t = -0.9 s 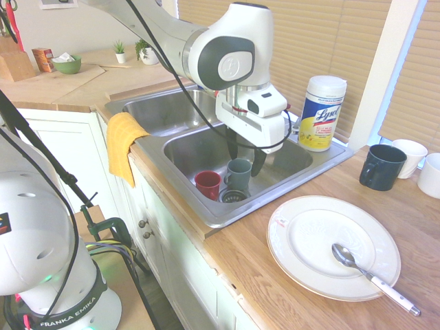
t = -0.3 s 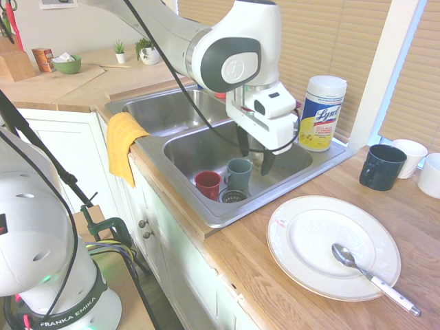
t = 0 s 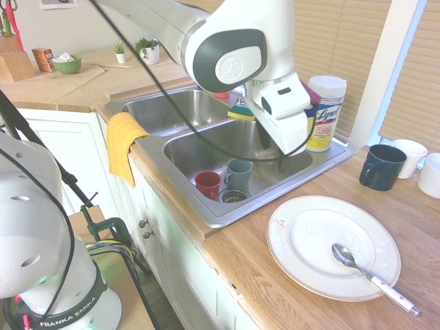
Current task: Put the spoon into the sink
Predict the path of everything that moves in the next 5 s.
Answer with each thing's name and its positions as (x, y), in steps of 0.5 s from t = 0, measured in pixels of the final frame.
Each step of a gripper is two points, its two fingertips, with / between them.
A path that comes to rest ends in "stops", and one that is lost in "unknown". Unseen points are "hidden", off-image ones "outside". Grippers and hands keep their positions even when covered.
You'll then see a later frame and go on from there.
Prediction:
metal spoon with white handle: (375, 278) (375, 278) (375, 278) (375, 278) (375, 278) (375, 278) (376, 276) (374, 273) (366, 258) (344, 212) (322, 165)
gripper: (283, 168)/(267, 146) (311, 184)/(300, 153) (332, 224)/(330, 187) (359, 259)/(362, 219) (380, 290)/(385, 249) (376, 296)/(383, 256) (380, 290)/(386, 258) (382, 282)/(385, 266) (386, 275)/(386, 275) (403, 252)/(403, 252) (350, 159)/(350, 158)

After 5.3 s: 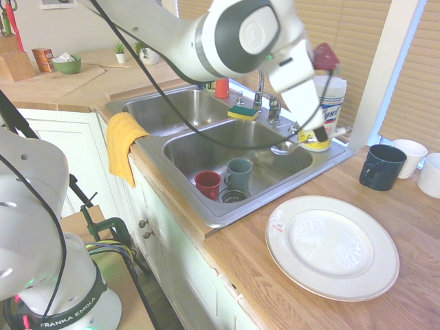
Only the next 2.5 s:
metal spoon with white handle: (310, 140) (259, 131) (242, 147) (241, 166) (238, 187) (238, 198)
gripper: (319, 131)/(319, 131) (269, 117)/(269, 117) (250, 139)/(250, 139) (251, 157)/(251, 157) (249, 176)/(249, 176) (248, 191)/(248, 191)

